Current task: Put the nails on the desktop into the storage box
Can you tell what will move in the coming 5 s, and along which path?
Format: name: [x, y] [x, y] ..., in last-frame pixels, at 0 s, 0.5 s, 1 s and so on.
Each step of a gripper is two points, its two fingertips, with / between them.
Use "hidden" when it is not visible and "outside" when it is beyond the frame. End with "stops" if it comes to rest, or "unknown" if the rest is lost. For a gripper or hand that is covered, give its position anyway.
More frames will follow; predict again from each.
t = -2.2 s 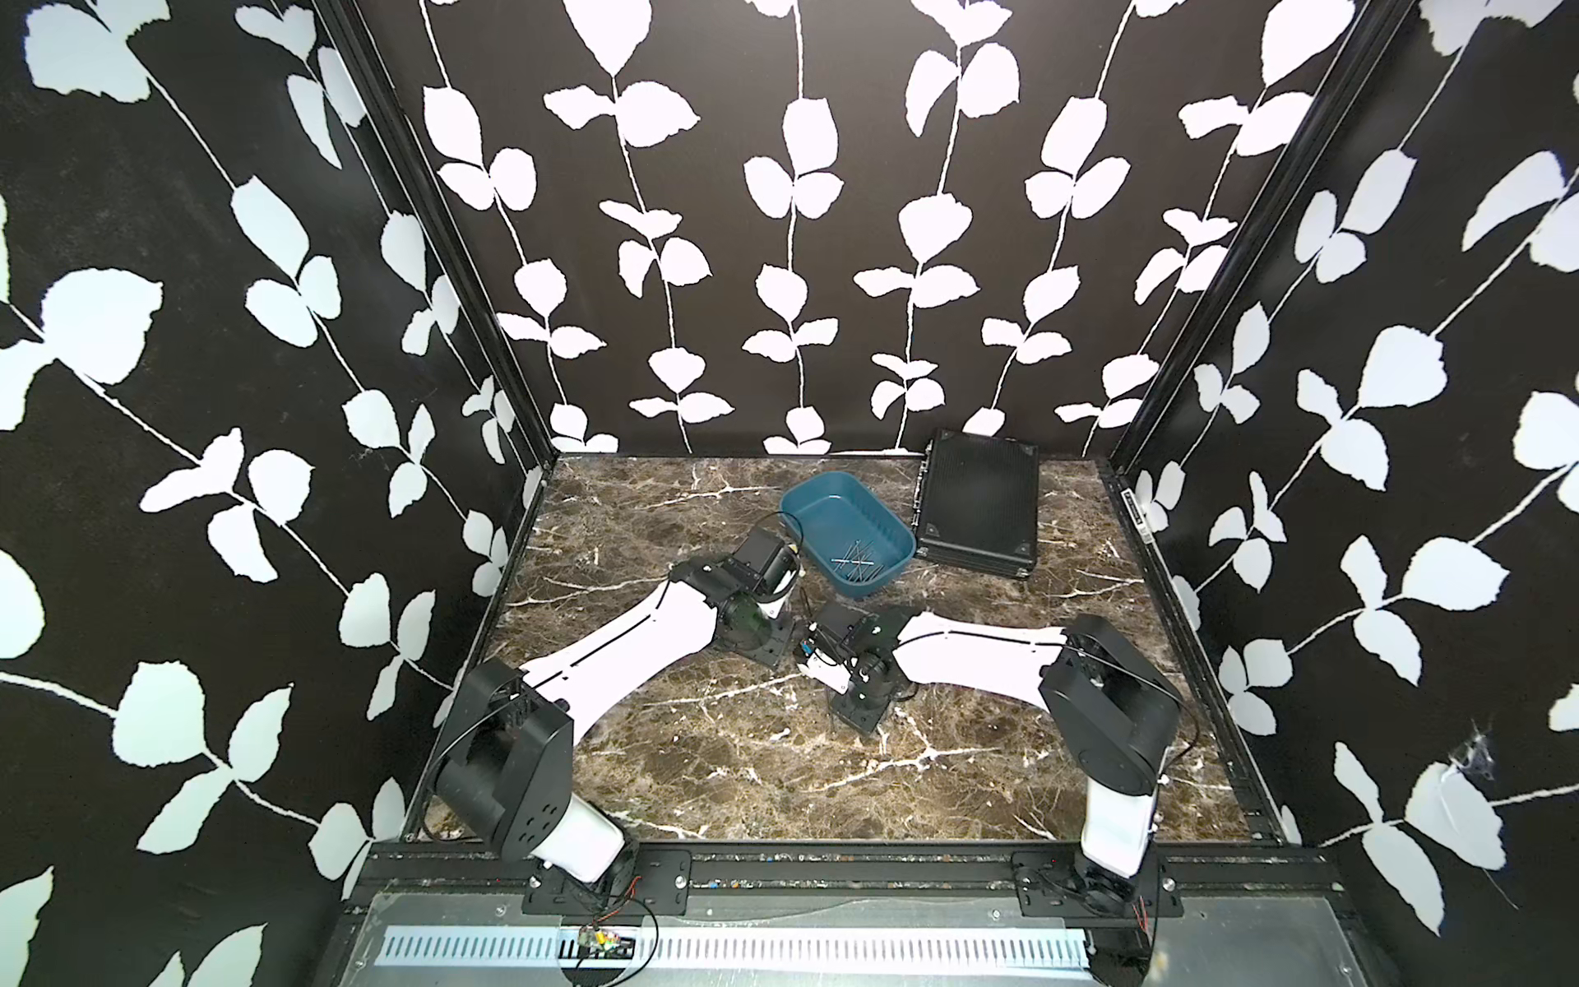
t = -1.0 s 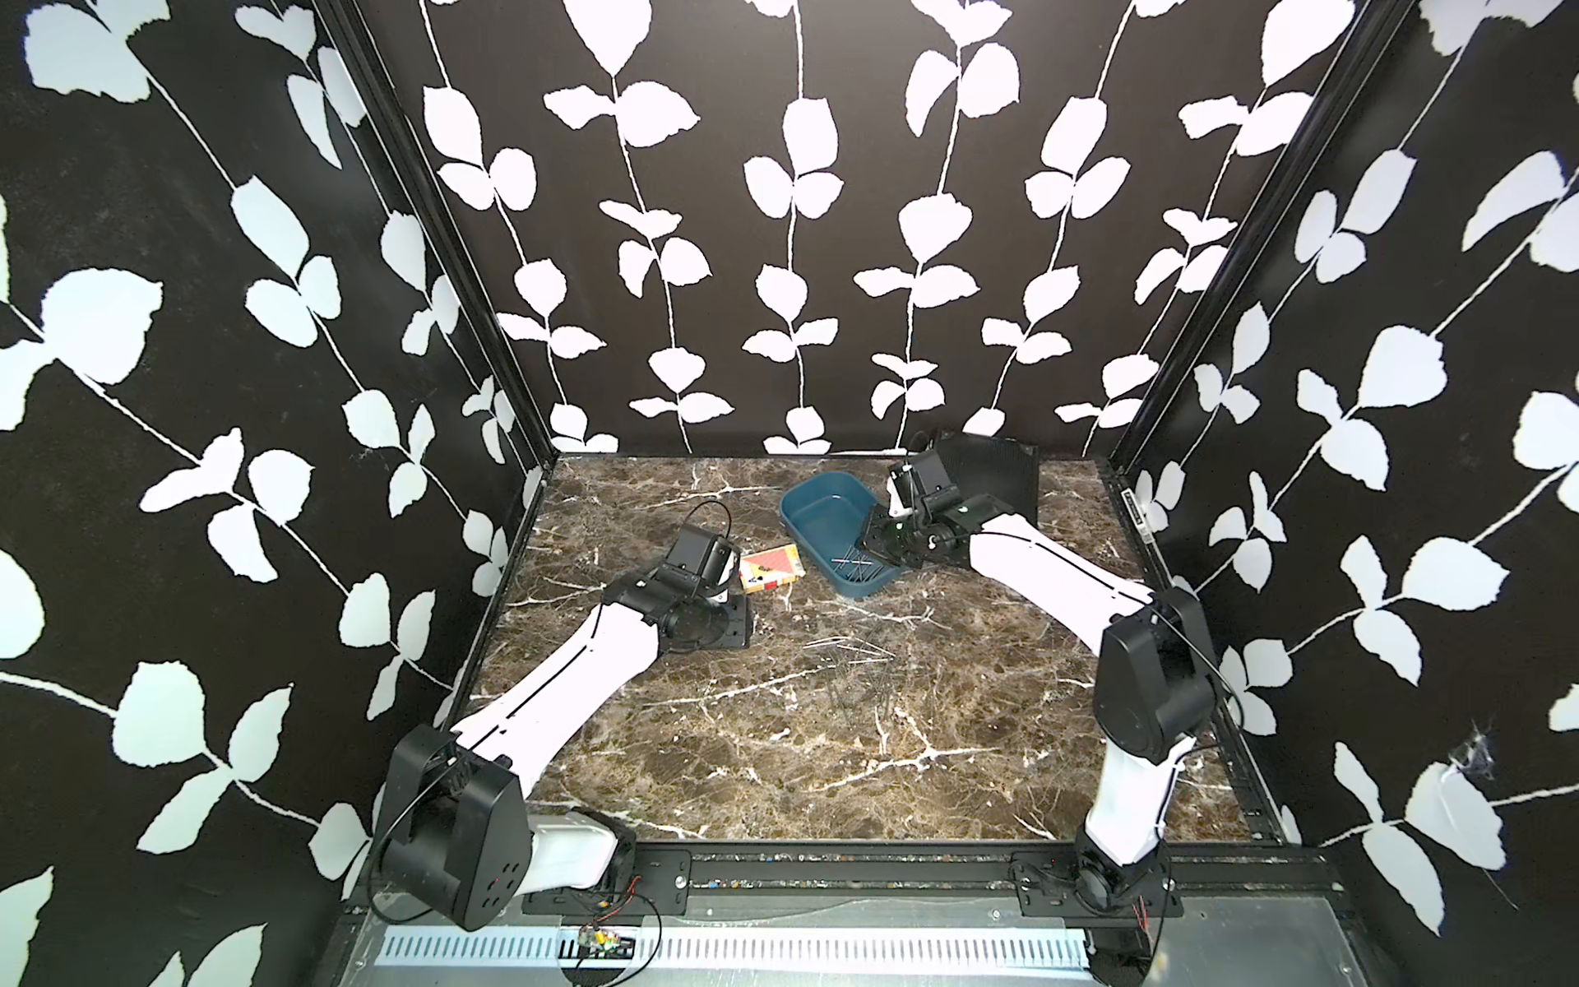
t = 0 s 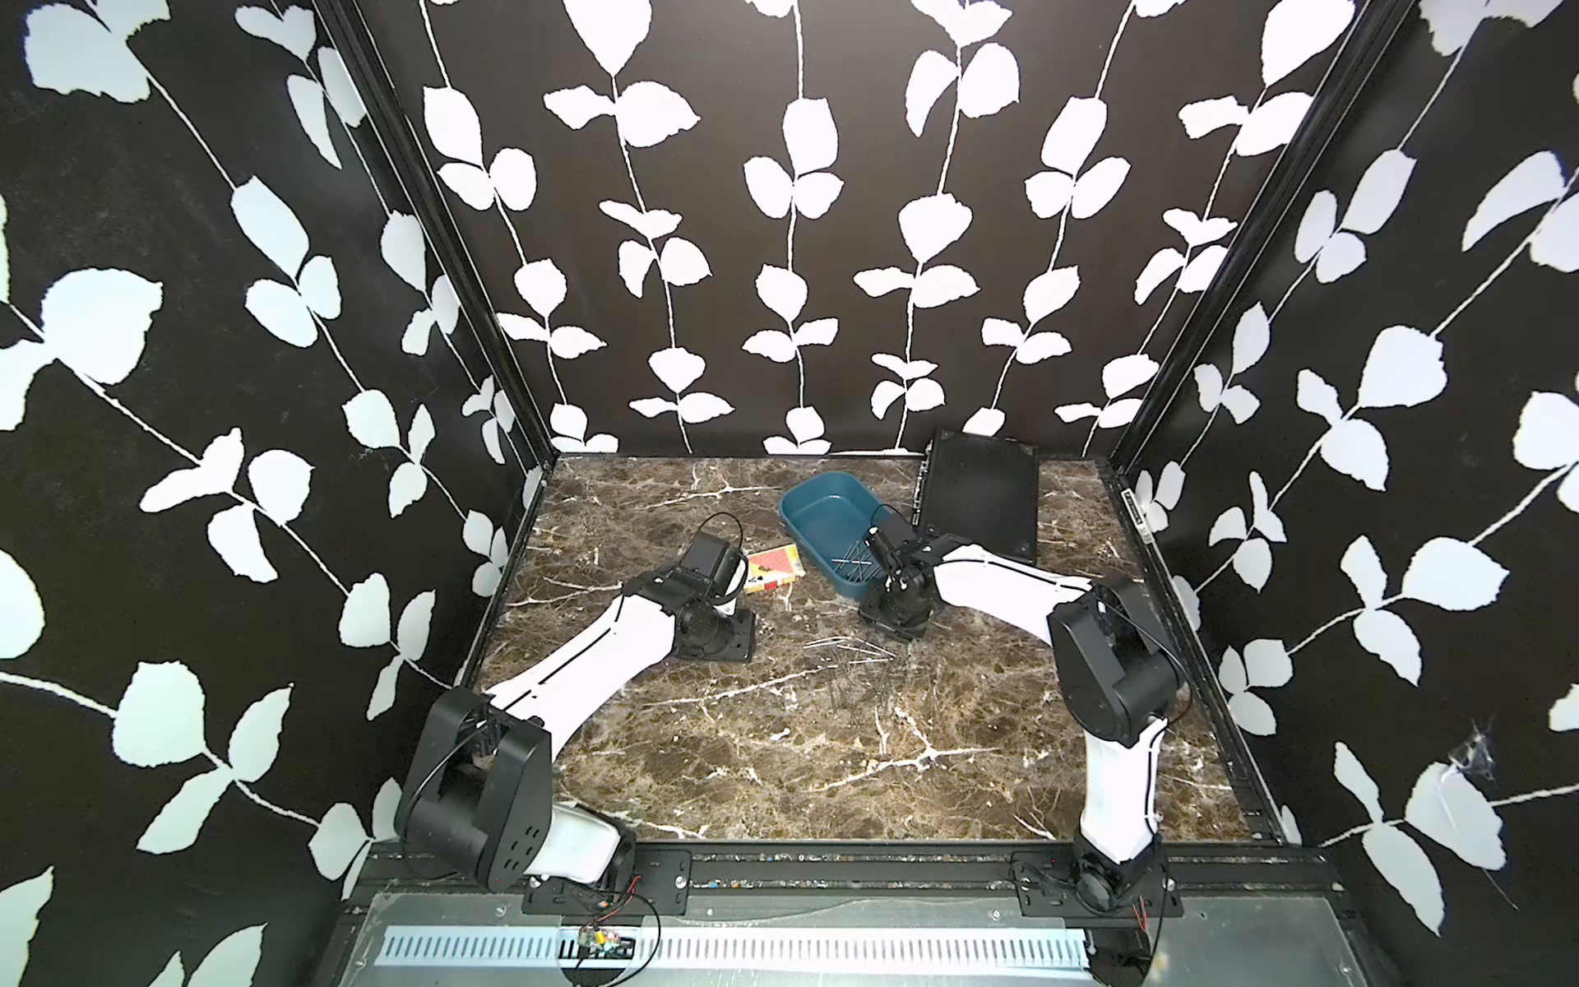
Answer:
robot's left gripper: [724, 646]/[754, 647] [721, 647]/[751, 649] [714, 646]/[744, 648] [717, 646]/[747, 649] [717, 648]/[748, 650] [720, 643]/[750, 645] [717, 647]/[747, 649] [711, 650]/[742, 652] [721, 652]/[751, 653] [747, 663]/[777, 666] [746, 676]/[776, 679]
robot's right gripper: [861, 622]/[881, 632] [861, 622]/[879, 631] [860, 624]/[869, 629] [865, 629]/[865, 629] [871, 631]/[871, 631] [886, 610]/[886, 610] [871, 546]/[871, 546] [862, 549]/[865, 551] [870, 540]/[882, 547] [891, 683]/[907, 685] [890, 699]/[913, 700]

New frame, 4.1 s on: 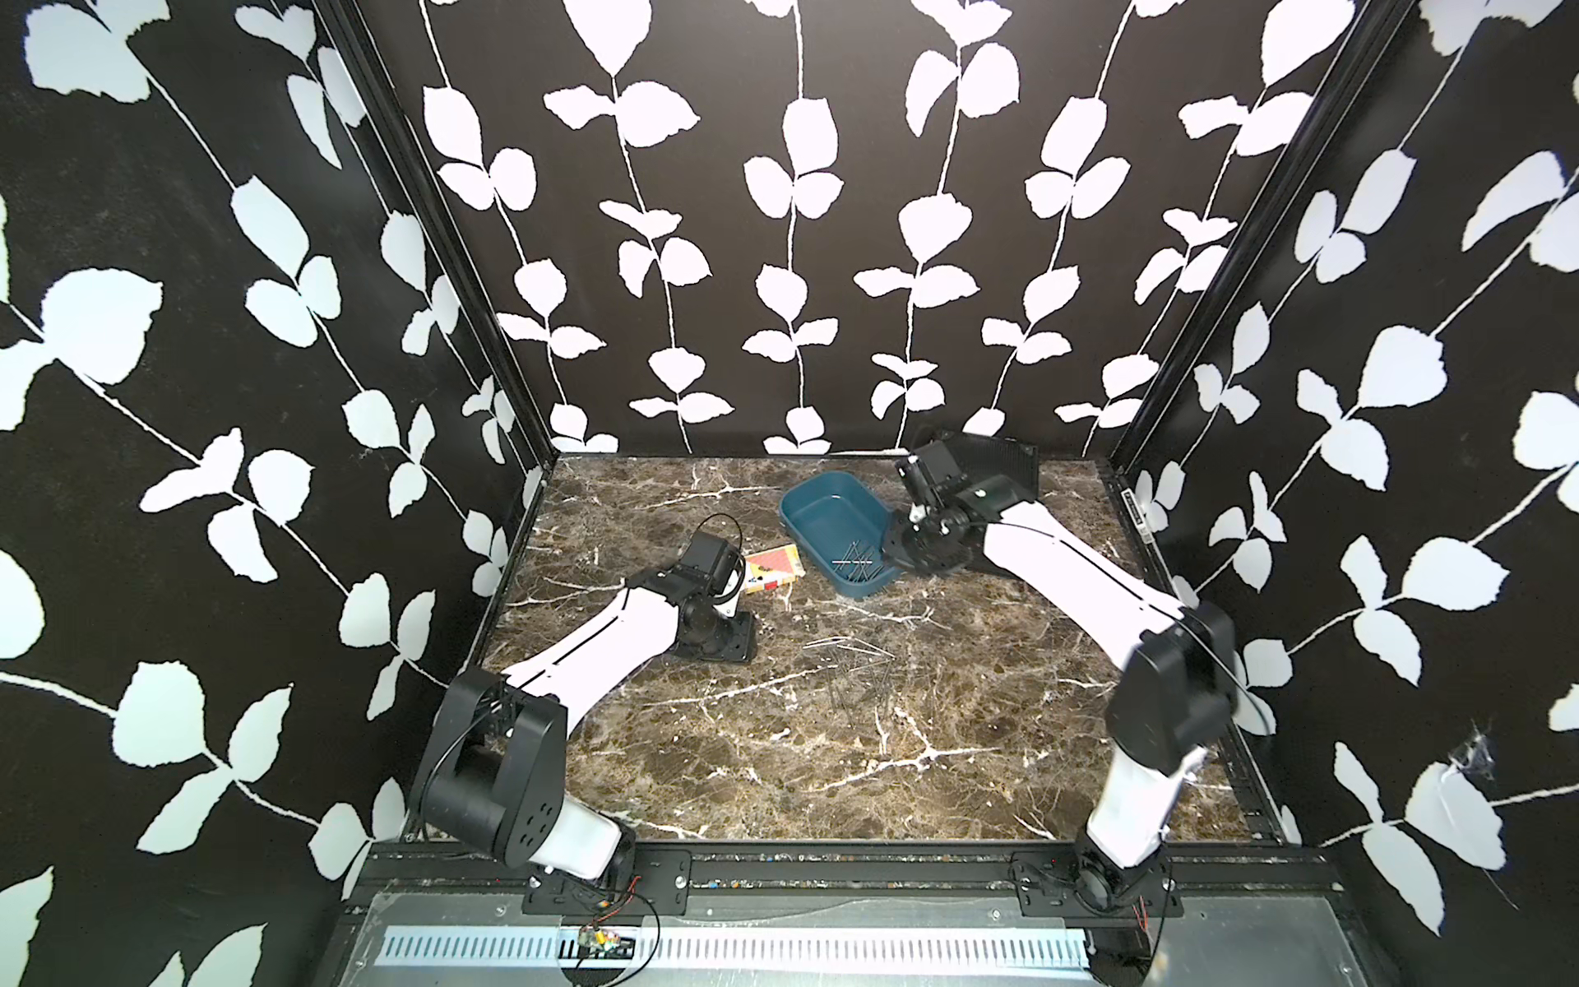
robot's left gripper: [726, 651]/[756, 653] [749, 666]/[779, 670] [745, 676]/[776, 679] [745, 678]/[776, 680] [744, 678]/[775, 680] stops
robot's right gripper: [878, 554]/[891, 560] [891, 689]/[908, 690] [889, 702]/[912, 702] [885, 707]/[908, 706] [881, 705]/[903, 704] [876, 709]/[898, 708] [880, 709]/[899, 707] [899, 701]/[902, 701] [936, 661]/[937, 661] [920, 612]/[943, 616] [959, 630]/[988, 621]

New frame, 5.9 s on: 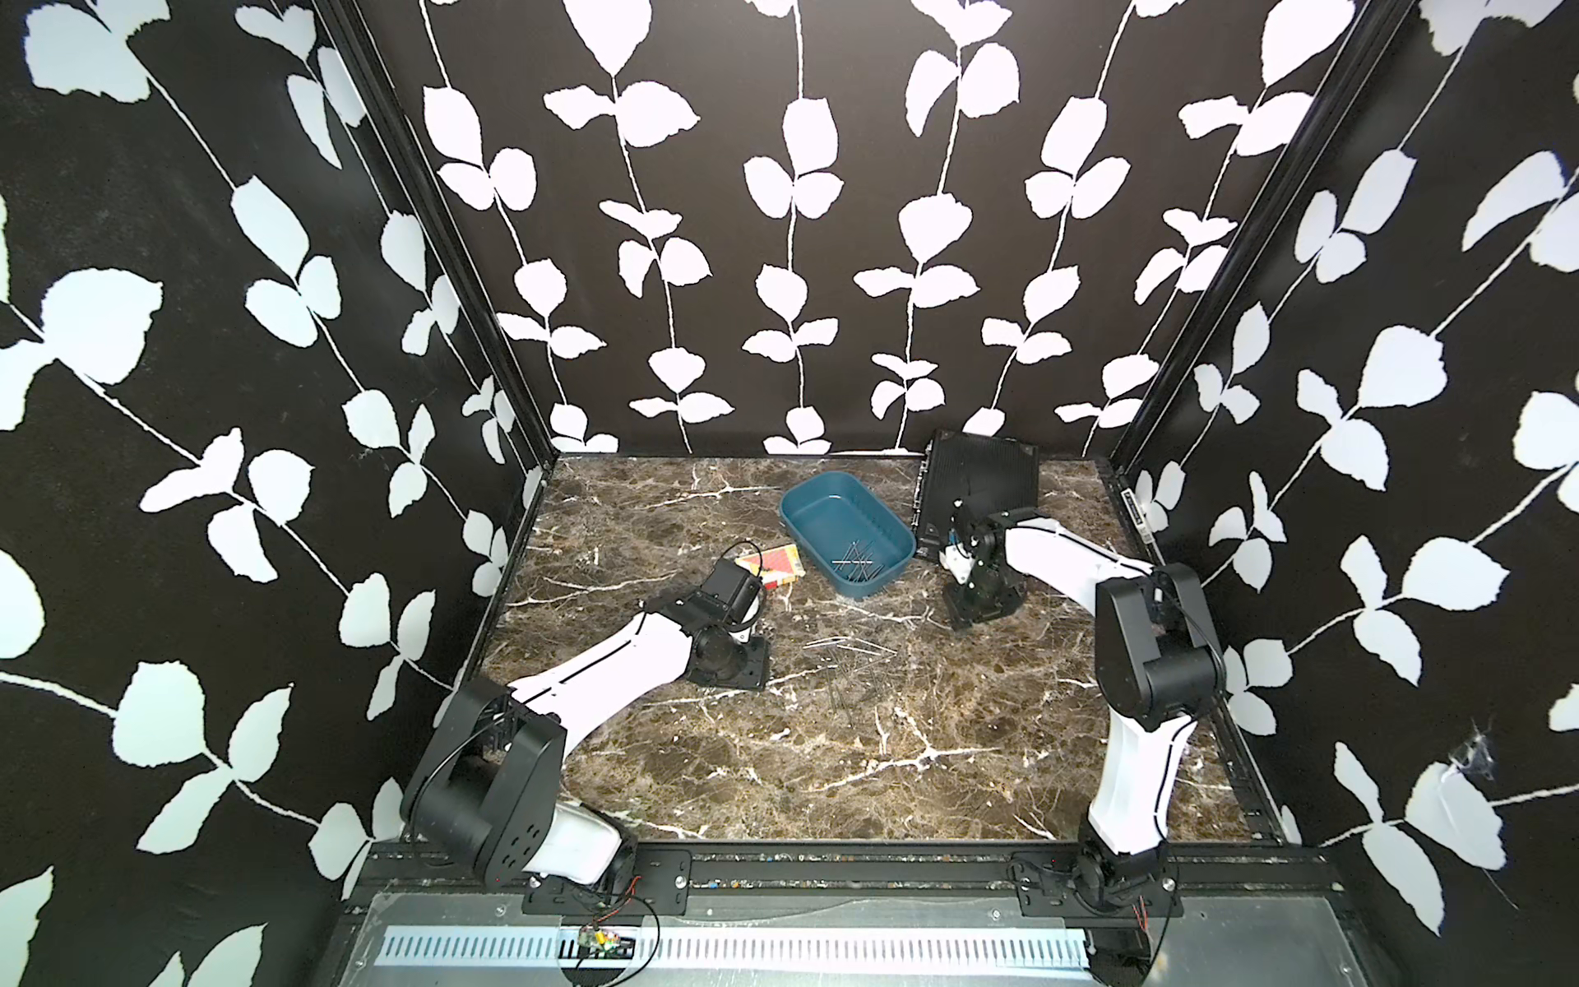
robot's right gripper: [952, 624]/[978, 617] [935, 600]/[961, 596] [961, 635]/[989, 636] [942, 675]/[975, 673] [934, 699]/[966, 690] [918, 697]/[951, 692] [890, 675]/[922, 679] stops

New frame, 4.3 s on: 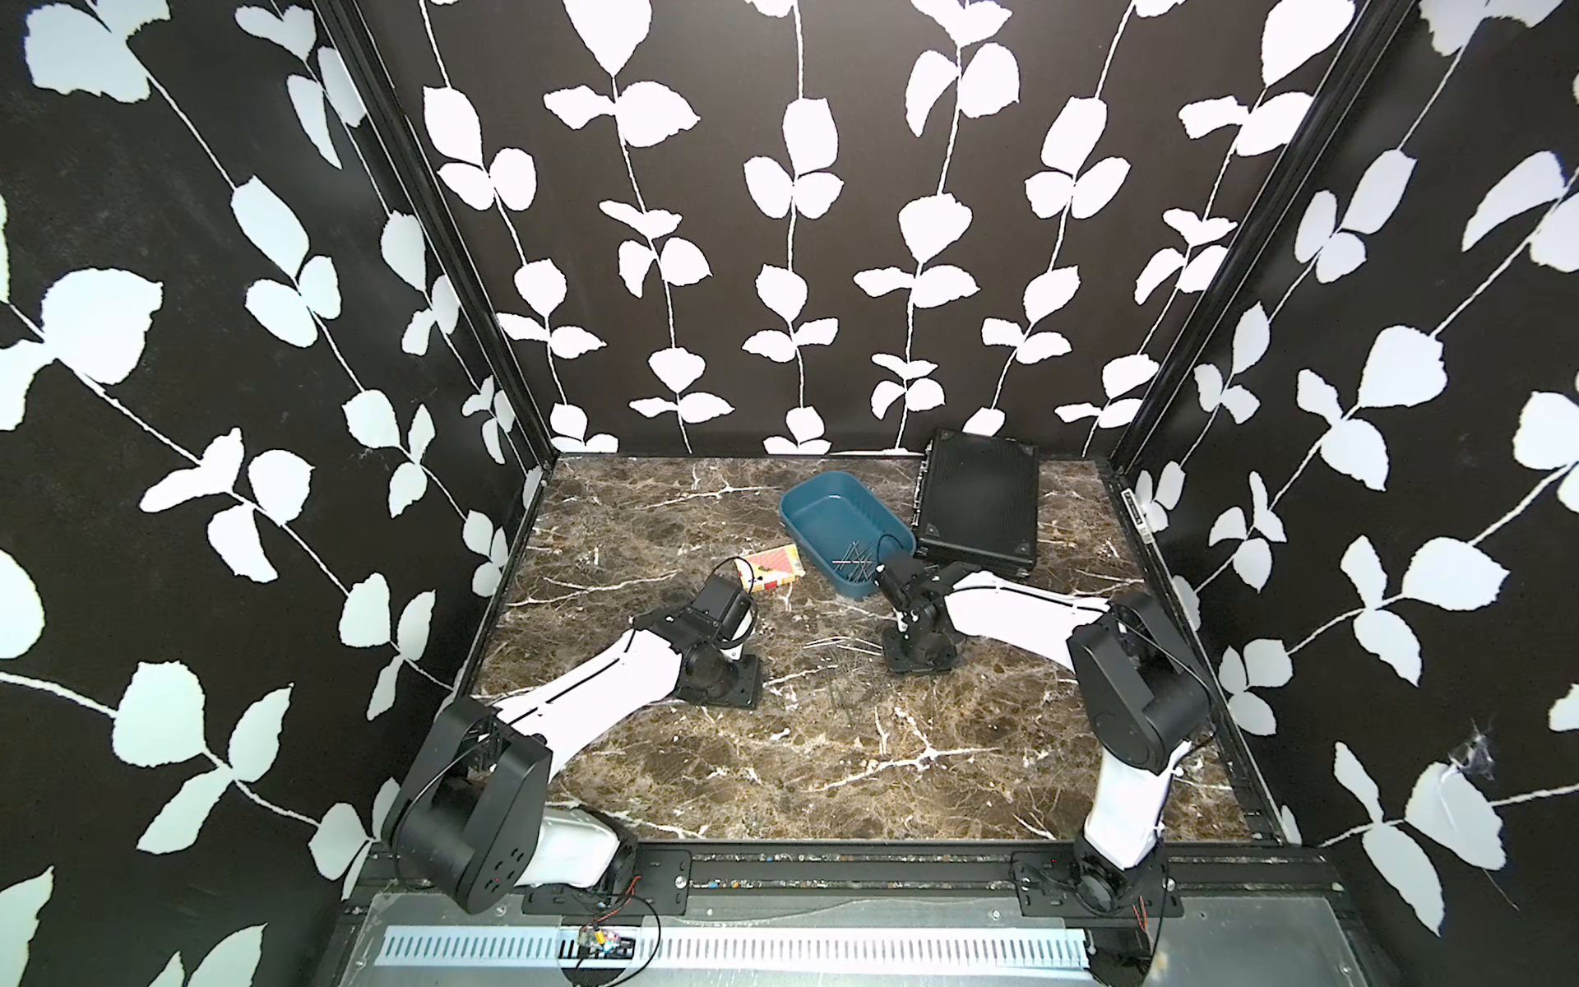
robot's right gripper: [890, 672]/[915, 672] [885, 675]/[911, 675] [901, 664]/[926, 667] [897, 629]/[921, 631] [915, 628]/[935, 630] [919, 629]/[919, 629] [923, 614]/[923, 614] [869, 544]/[869, 544] [849, 542]/[860, 552] [921, 558]/[921, 558] [915, 571]/[915, 571]

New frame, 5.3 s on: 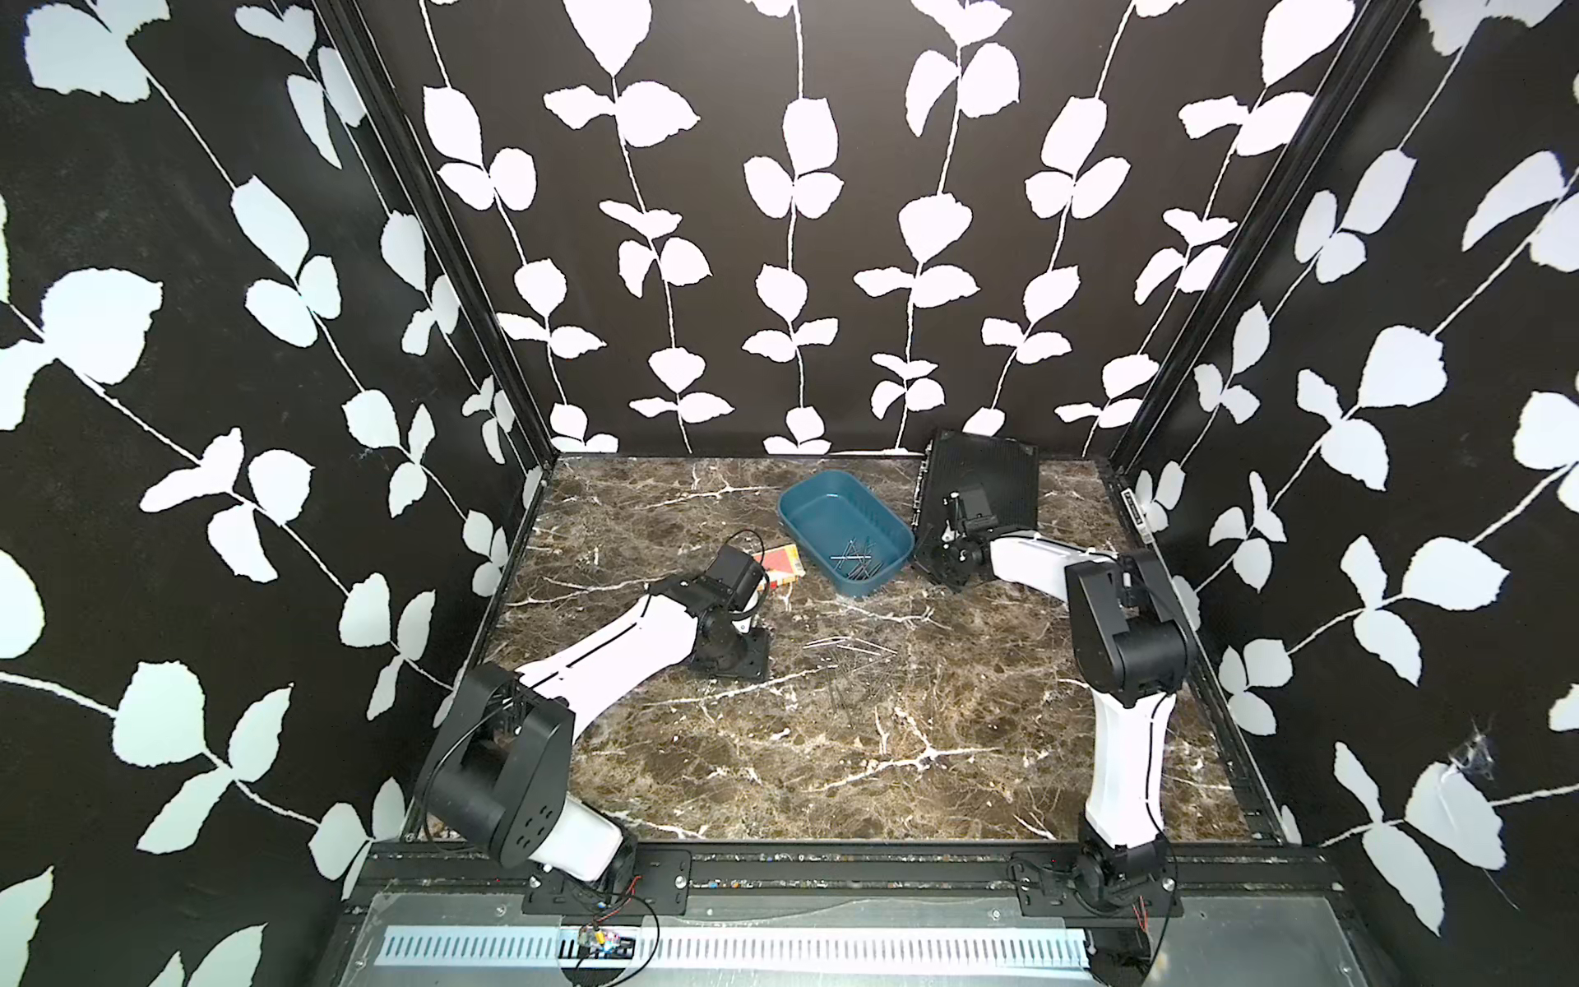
robot's right gripper: [912, 563]/[912, 563] [910, 558]/[910, 558] [910, 558]/[910, 558] [934, 606]/[934, 606] [965, 600]/[986, 608] [947, 585]/[968, 593] [925, 577]/[945, 581] [924, 586]/[929, 586] [923, 599]/[923, 599] [928, 591]/[928, 591] [881, 521]/[881, 521]

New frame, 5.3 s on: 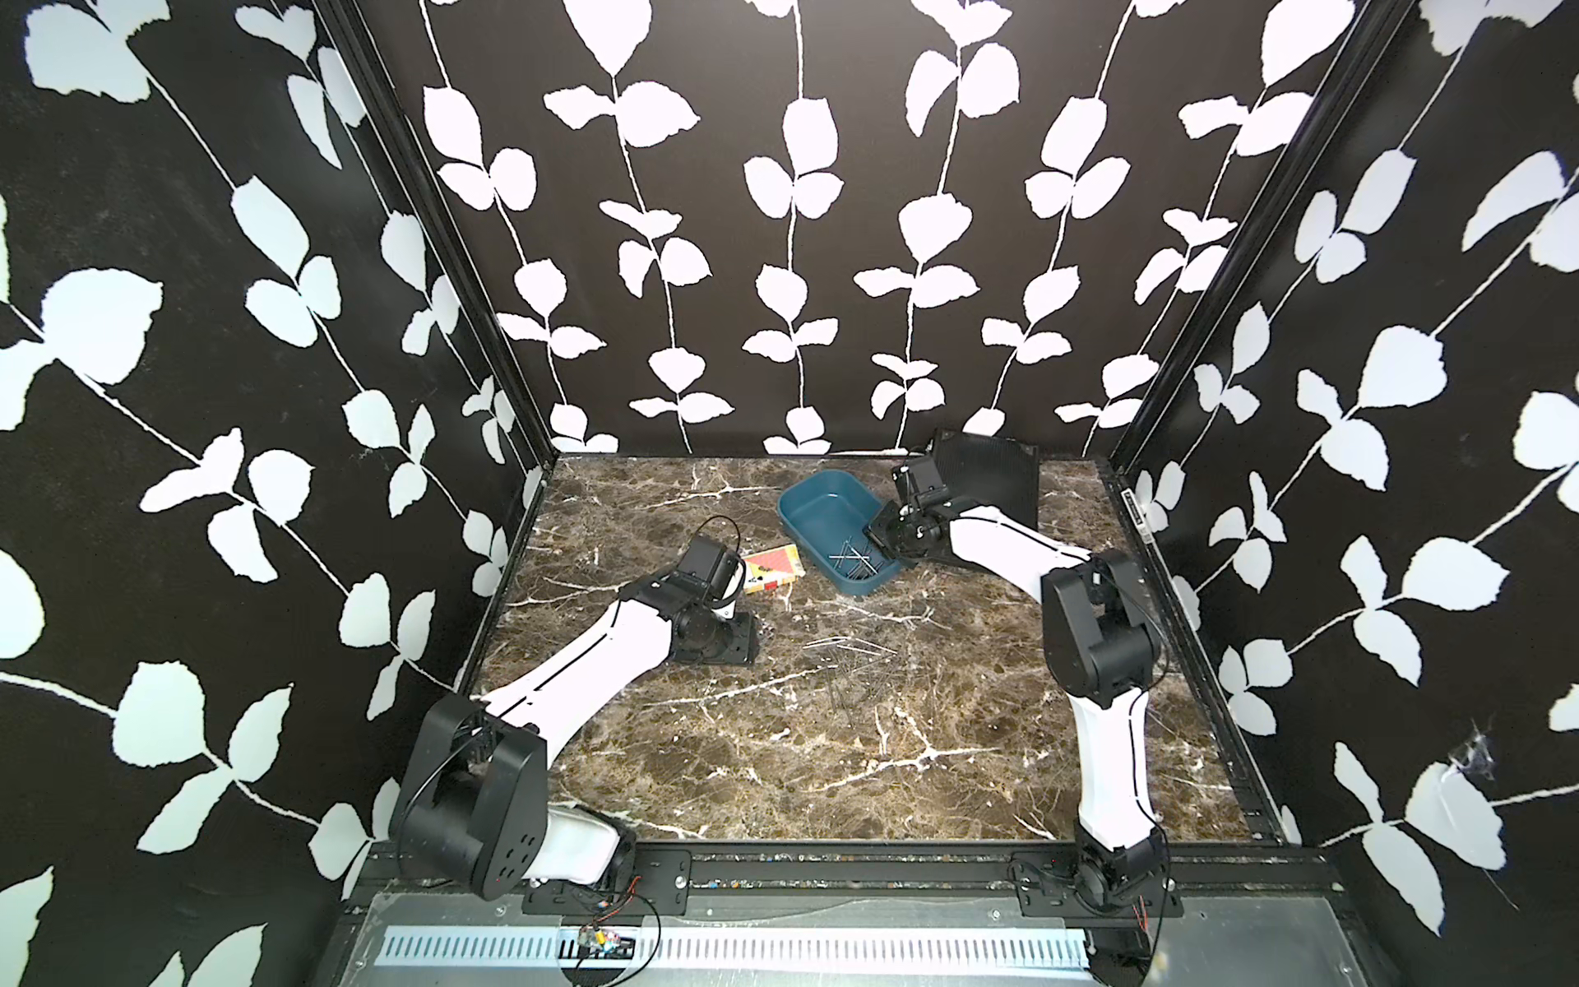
robot's left gripper: [722, 650]/[756, 650] [721, 653]/[754, 652] [725, 667]/[757, 667] [718, 680]/[751, 677] [716, 678]/[749, 675] [714, 680]/[748, 677] [716, 676]/[749, 673] [715, 680]/[748, 676] [713, 681]/[746, 675] [701, 728]/[738, 724] [707, 779]/[742, 769]
robot's right gripper: [868, 538]/[868, 538] [864, 526]/[874, 534] [851, 660]/[868, 657] [838, 719]/[856, 709] [841, 724]/[859, 714] [847, 724]/[852, 721] [859, 713]/[859, 713] [861, 577]/[861, 577] [849, 551]/[863, 561] [869, 572]/[885, 577] [866, 597]/[882, 600]

